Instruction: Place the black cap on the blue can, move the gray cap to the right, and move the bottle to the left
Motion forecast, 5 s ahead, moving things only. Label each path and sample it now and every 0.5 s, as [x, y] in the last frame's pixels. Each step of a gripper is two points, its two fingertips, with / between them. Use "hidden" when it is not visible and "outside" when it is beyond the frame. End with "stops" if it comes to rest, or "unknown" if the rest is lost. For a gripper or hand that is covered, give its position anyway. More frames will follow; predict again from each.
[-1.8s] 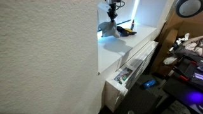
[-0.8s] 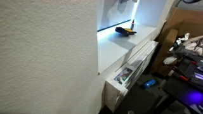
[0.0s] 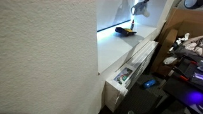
gray cap: [140, 9] [135, 23] [134, 26] stops
gripper: [144, 3]/[144, 3] [140, 15]/[139, 14] [139, 16]/[139, 14] [137, 16]/[136, 12] [141, 8]/[139, 4] outside [145, 1]/outside [143, 6]/[140, 4] [140, 16]/[137, 15] [140, 18]/[137, 17] [139, 18]/[137, 17]

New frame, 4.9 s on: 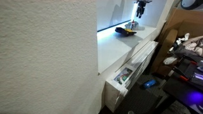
gripper: [140, 18]/[137, 17] [139, 20]/[137, 18] [137, 19]/[135, 17] [138, 20]/[136, 19] [138, 20]/[136, 18] [137, 19]/[136, 17] [139, 21]/[138, 19] [139, 19]/[137, 18] [139, 19]/[136, 17] [140, 26]/[138, 25] [139, 24]/[137, 22]

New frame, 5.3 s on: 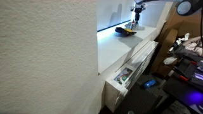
gripper: [137, 24]/[136, 21] [136, 24]/[135, 21] [136, 27]/[135, 24] [134, 25]/[134, 22] [132, 25]/[132, 22] [132, 25]/[133, 22] [136, 25]/[137, 22] [134, 26]/[134, 23] stops

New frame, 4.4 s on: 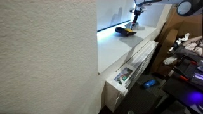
small white bottle with red tip: [133, 26] [132, 26] [132, 20] [125, 12] [113, 10] [108, 12] [113, 17] [112, 27] [107, 38] [98, 33] [97, 32]
gripper: [134, 26]/[134, 24] [133, 26]/[134, 24] [134, 19]/[134, 18] [128, 11]/[126, 10] [116, 9]/[113, 7] [111, 11]/[108, 9] [116, 14]/[112, 14] [114, 24]/[110, 25] [109, 36]/[104, 36] [100, 31]/[97, 30] [100, 31]/[97, 29]

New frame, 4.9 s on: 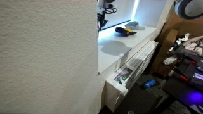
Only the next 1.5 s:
small white bottle with red tip: [97, 32] [101, 36] [104, 37] [106, 38]
gripper: [100, 31]/[96, 29] [104, 34]/[101, 33] [108, 36]/[103, 35] [108, 36]/[103, 34]

